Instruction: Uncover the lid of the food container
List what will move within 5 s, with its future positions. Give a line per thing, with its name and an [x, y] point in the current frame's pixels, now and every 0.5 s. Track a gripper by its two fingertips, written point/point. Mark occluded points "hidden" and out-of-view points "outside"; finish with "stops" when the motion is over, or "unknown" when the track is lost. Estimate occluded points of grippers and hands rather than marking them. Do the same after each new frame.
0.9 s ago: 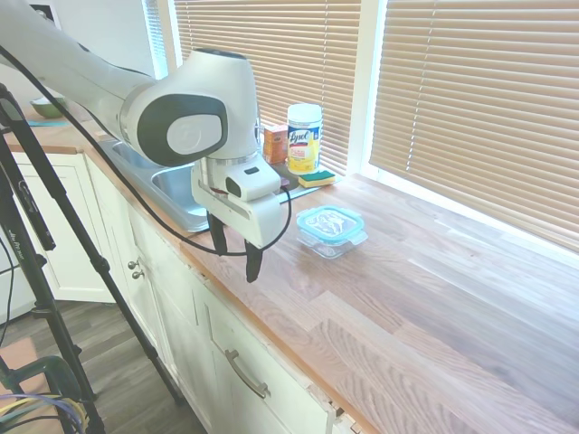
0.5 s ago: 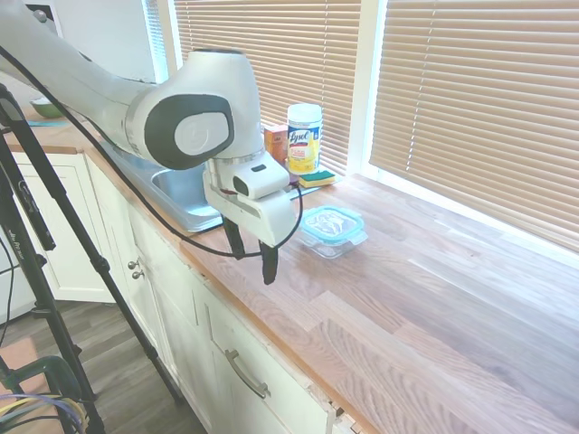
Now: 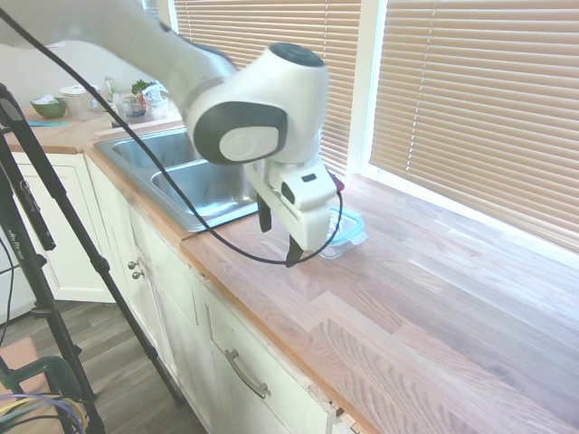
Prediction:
clear lid with teal rim: [330, 223] [330, 223] [330, 223] [330, 223] [330, 223] [330, 223] [327, 222] [324, 218] [310, 202] [288, 192] [255, 196]
clear glass food container: [330, 234] [330, 234] [330, 234] [330, 234] [330, 234] [330, 234] [327, 232] [325, 231] [313, 227] stops
gripper: [290, 261]/[269, 232] [337, 248]/[324, 210] [365, 253]/[354, 216] [363, 251]/[354, 216] [363, 249]/[355, 214] [357, 243]/[351, 219] [353, 236]/[350, 226] [354, 222]/[354, 222] [334, 193]/[334, 193] [297, 168]/[297, 168] [255, 162]/[255, 162]

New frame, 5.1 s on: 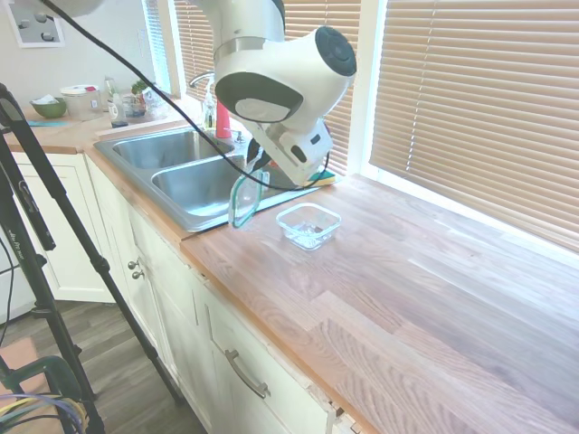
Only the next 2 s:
clear lid with teal rim: [246, 198] [302, 229] [338, 260] [339, 272] [323, 278]
gripper: [254, 164]/[254, 164] [305, 193]/[305, 193] [349, 222]/[349, 222] [321, 236]/[321, 236] [295, 253]/[295, 253]

